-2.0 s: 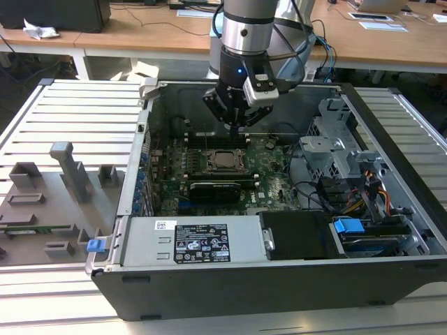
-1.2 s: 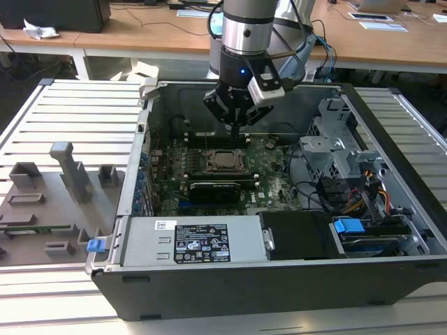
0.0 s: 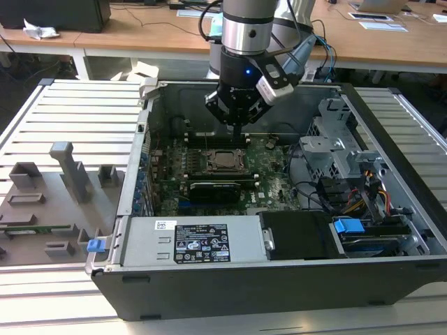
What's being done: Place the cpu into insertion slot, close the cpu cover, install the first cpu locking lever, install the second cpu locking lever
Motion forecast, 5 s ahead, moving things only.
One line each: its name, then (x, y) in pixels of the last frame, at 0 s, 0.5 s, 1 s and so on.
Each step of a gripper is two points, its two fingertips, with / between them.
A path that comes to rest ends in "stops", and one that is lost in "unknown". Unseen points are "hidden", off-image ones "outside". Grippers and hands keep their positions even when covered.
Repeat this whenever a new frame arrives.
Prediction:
gripper: (236, 141)/(235, 141) (235, 136)/(234, 136) (235, 136)/(234, 136) (230, 136)/(230, 136) (226, 136)/(226, 136) (223, 136)/(223, 136) (216, 136)/(216, 136) (211, 136)/(211, 136) (204, 136)/(204, 136) (199, 136)/(199, 136) (195, 136)/(195, 136)

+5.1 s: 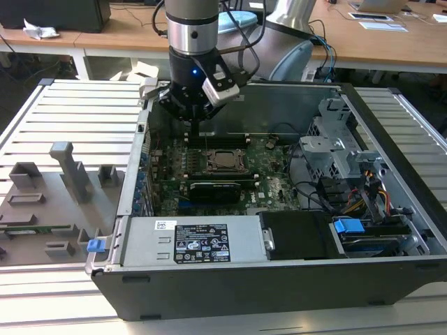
metal cpu locking lever: (206, 142) (206, 142) (206, 142) (206, 142) (207, 141) (209, 141) (213, 142) (216, 143) (220, 144) stops
gripper: (195, 136)/(195, 136) (193, 134)/(192, 134) (192, 130)/(192, 130) (193, 127)/(192, 127) (198, 127)/(197, 127) (205, 128)/(205, 128) (208, 130)/(208, 130) (210, 134)/(209, 134) (211, 138)/(211, 138) (213, 143)/(212, 143) (217, 145)/(216, 145)

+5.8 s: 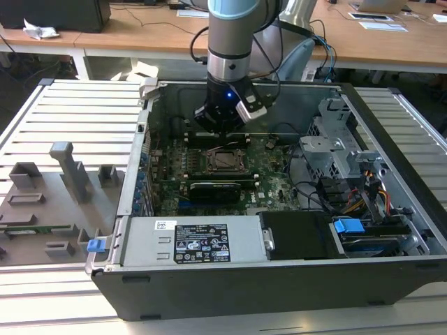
gripper: (222, 146)/(222, 146) (225, 147)/(225, 147) (227, 147)/(227, 147) (228, 148)/(228, 148) (229, 149)/(228, 149) (229, 150)/(228, 150) (229, 149)/(229, 149) (228, 151)/(228, 151) stops

